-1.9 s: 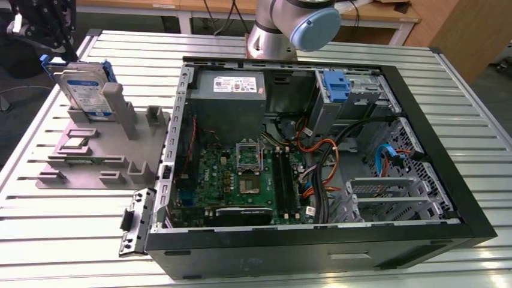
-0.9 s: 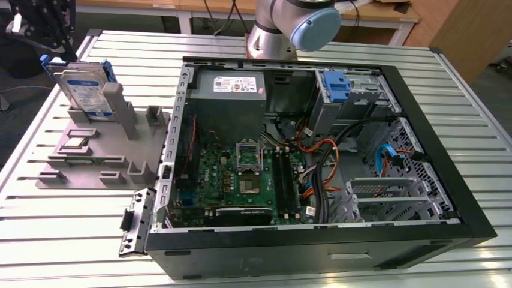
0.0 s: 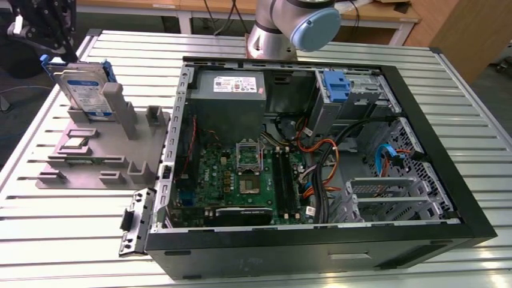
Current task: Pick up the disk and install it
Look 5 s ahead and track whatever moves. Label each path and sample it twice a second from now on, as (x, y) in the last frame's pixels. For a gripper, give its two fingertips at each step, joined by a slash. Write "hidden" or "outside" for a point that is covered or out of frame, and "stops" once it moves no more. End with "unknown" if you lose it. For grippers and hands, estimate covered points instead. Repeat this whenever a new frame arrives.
black robot gripper: (73, 63)/(75, 61) (73, 64)/(76, 61) (74, 64)/(76, 62) (74, 64)/(76, 62) (71, 66)/(77, 59) (68, 67)/(79, 56) (65, 69)/(80, 54) (64, 71)/(81, 53) (65, 73)/(83, 54) (66, 75)/(84, 56) (68, 77)/(85, 57)

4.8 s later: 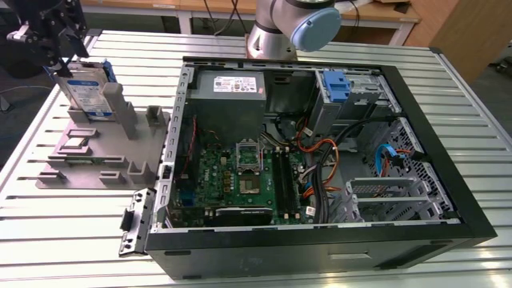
black robot gripper: (67, 77)/(85, 57) (68, 78)/(85, 58) (69, 78)/(86, 59) (71, 79)/(87, 60) (72, 80)/(87, 61) (73, 81)/(88, 63) (75, 83)/(90, 65) stops

